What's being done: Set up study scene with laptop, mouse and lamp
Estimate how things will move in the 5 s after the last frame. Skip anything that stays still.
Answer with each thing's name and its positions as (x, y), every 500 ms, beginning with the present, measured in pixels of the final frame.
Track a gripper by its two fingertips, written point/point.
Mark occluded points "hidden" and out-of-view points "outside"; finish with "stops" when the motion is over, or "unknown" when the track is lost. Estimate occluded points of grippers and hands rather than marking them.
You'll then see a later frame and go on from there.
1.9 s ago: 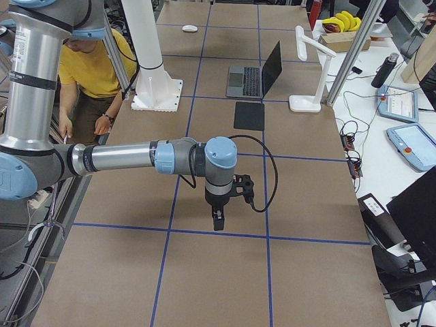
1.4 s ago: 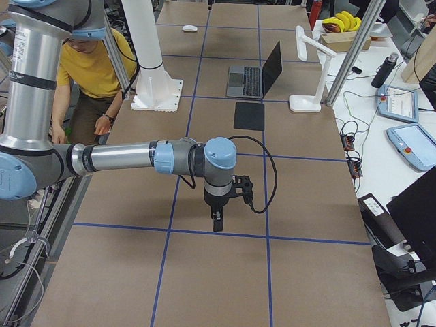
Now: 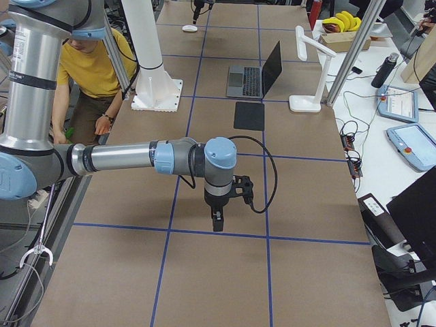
white computer mouse: (190, 29) (190, 29) (190, 29) (190, 29) (190, 29) (190, 29) (190, 28) (189, 27) (193, 30) (202, 41) (215, 55)
reacher tool with green handle: (49, 203) (47, 203) (45, 203) (46, 203) (51, 203) (60, 202) (64, 202) (62, 203) (54, 203) stops
robot's left gripper: (197, 20)/(194, 26) (195, 22)/(192, 28) (193, 24)/(191, 30) (192, 25)/(189, 31) (190, 26)/(187, 31) (189, 27)/(186, 32) (189, 28)/(186, 31) (187, 27)/(185, 30) (190, 29)/(188, 32) (200, 40)/(198, 43) (212, 55)/(212, 59)

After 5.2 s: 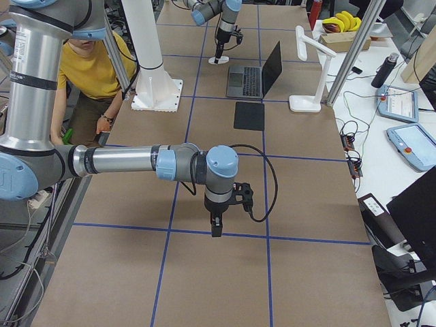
white computer mouse: (219, 60) (236, 83) (242, 92) (248, 101) (253, 109) stops
reacher tool with green handle: (52, 203) (50, 203) (52, 203) (55, 203) (58, 203) (52, 203) (45, 203) (40, 202) (35, 201) (36, 201) (42, 202)
robot's left gripper: (216, 60)/(216, 65) (232, 81)/(232, 87) (246, 98)/(246, 105) (250, 104)/(250, 111) (248, 101)/(248, 110) (242, 79)/(242, 87) (237, 47)/(234, 54) (243, 20)/(238, 26) outside/(235, 4) outside outside

